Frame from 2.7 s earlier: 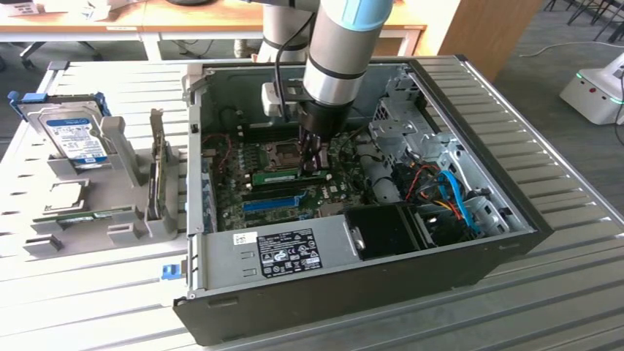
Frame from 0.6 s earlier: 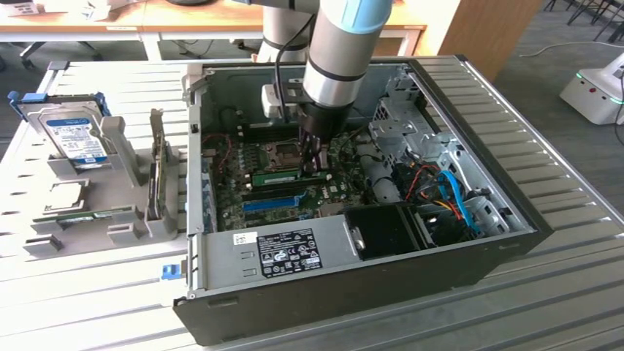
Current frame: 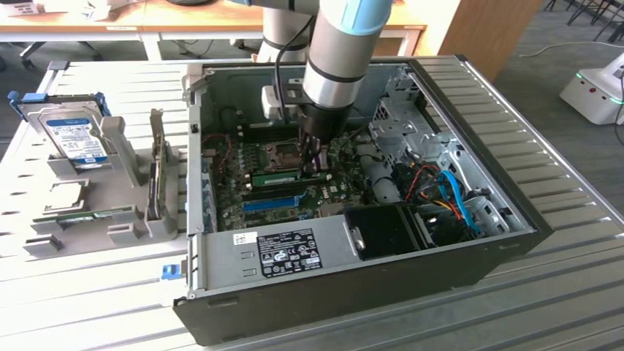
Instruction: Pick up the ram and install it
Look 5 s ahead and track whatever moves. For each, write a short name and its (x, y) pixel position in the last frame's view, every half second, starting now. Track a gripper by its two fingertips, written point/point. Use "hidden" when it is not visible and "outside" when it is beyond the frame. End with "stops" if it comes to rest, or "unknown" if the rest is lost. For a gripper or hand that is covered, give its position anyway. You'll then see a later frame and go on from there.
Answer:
black robot gripper: (302, 175)/(302, 171) (302, 175)/(302, 171) (302, 175)/(302, 172) (302, 175)/(302, 172) (302, 173)/(302, 169) (303, 170)/(303, 166) (303, 167)/(303, 163) (303, 164)/(303, 160) (304, 160)/(304, 156) (304, 155)/(304, 151) (305, 151)/(305, 147)

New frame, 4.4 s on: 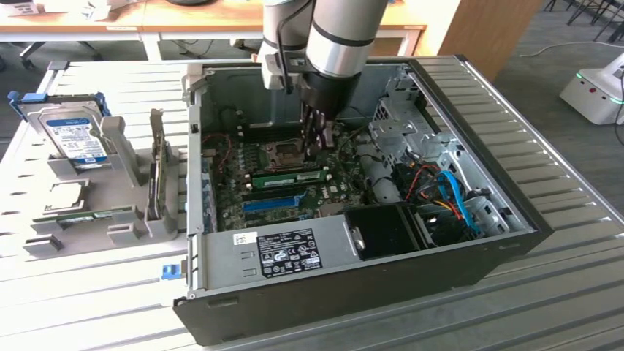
black robot gripper: (304, 156)/(304, 152) (305, 152)/(305, 148) (305, 148)/(305, 144) (306, 143)/(306, 139) (306, 140)/(306, 136) stops

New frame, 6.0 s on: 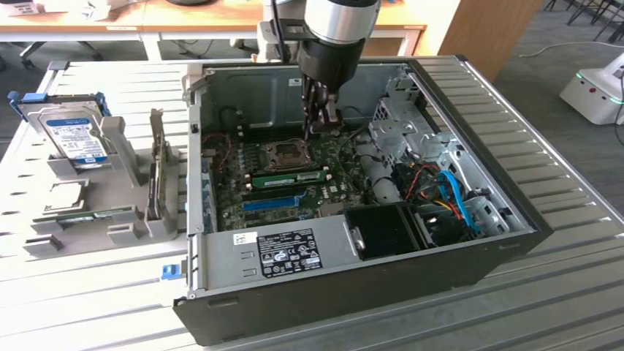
black robot gripper: (308, 137)/(308, 134) (309, 134)/(309, 130) (309, 131)/(309, 127) (310, 127)/(310, 123) (310, 124)/(310, 120) (310, 123)/(310, 119) stops

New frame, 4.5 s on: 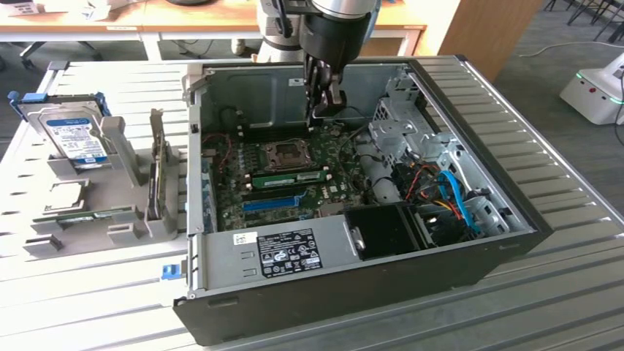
black robot gripper: (310, 123)/(310, 119) (311, 124)/(311, 115) (312, 124)/(311, 113) (312, 124)/(311, 113) (313, 124)/(312, 113) (315, 124)/(314, 113) (319, 123)/(318, 112) (323, 122)/(322, 111) (328, 122)/(327, 111) stops

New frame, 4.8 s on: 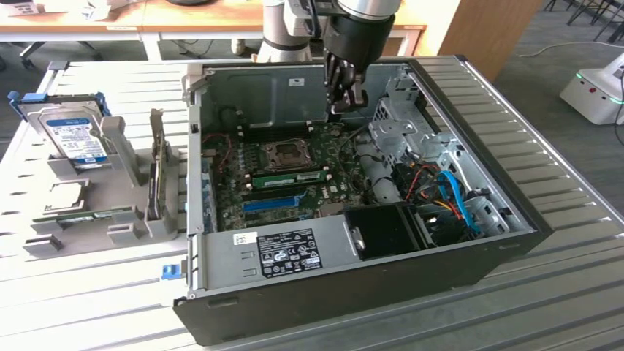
black robot gripper: (331, 122)/(331, 111) (331, 124)/(330, 114) (330, 127)/(329, 117) (329, 131)/(328, 121) (328, 136)/(327, 125) (327, 139)/(326, 129) (327, 143)/(326, 132) (326, 145)/(325, 135) (326, 148)/(325, 137) stops

